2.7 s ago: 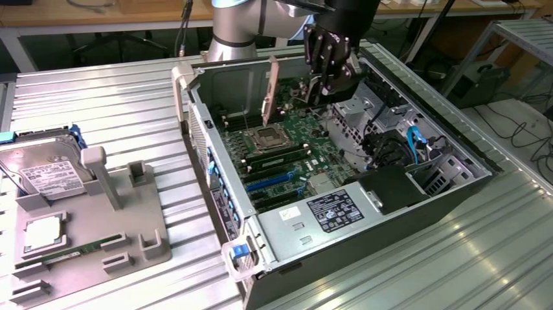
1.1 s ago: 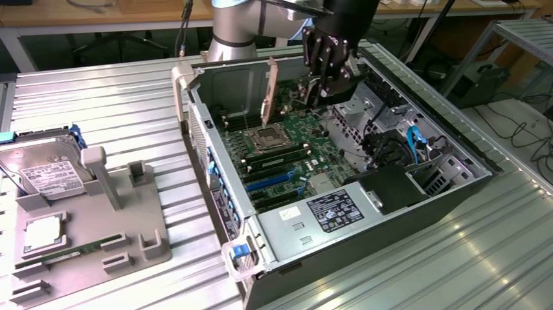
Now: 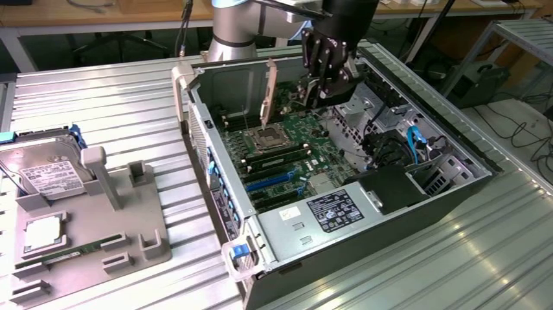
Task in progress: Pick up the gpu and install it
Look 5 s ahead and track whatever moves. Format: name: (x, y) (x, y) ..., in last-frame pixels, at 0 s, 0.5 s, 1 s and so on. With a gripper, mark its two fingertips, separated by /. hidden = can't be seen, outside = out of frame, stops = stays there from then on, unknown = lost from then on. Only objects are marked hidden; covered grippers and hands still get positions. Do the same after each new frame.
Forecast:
graphics card with metal bracket: (310, 94) (310, 94) (309, 97) (305, 103) (301, 108) (298, 114) (294, 120) (289, 128) (285, 136) (280, 144) (277, 150)
gripper: (314, 98)/(319, 105) (313, 98)/(319, 106) (313, 99)/(318, 106) (313, 99)/(318, 107) (312, 102)/(317, 109) (310, 107)/(315, 114) (293, 131)/(298, 138) (286, 141)/(290, 148) (285, 144)/(289, 152) (282, 148)/(286, 156) (281, 154)/(286, 162)

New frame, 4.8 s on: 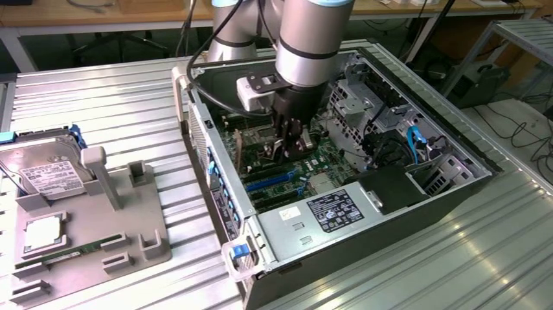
graphics card with metal bracket: (277, 149) (276, 152) (275, 157) (275, 159) (274, 161) (274, 162) (274, 163) (273, 164) stops
gripper: (282, 152)/(286, 159) (280, 156)/(284, 163) (280, 160)/(284, 168) (278, 162)/(282, 170) (278, 163)/(282, 171) (277, 164)/(281, 171) (278, 165)/(282, 173) (277, 166)/(281, 174) (276, 168)/(280, 175) stops

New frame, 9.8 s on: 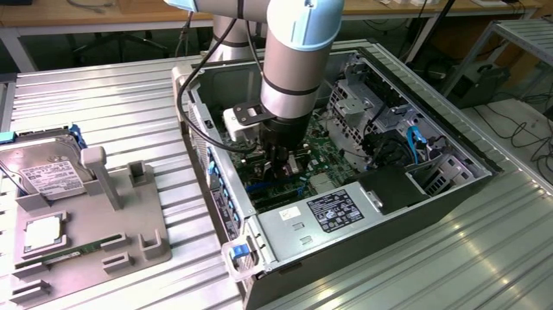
gripper: (272, 172)/(276, 179) (271, 173)/(275, 180) (270, 175)/(274, 183) (270, 175)/(274, 183) (268, 178)/(272, 186) (268, 178)/(272, 186) (268, 174)/(274, 185) (270, 167)/(275, 178) (272, 159)/(278, 170) (273, 155)/(279, 166) (274, 158)/(277, 164)

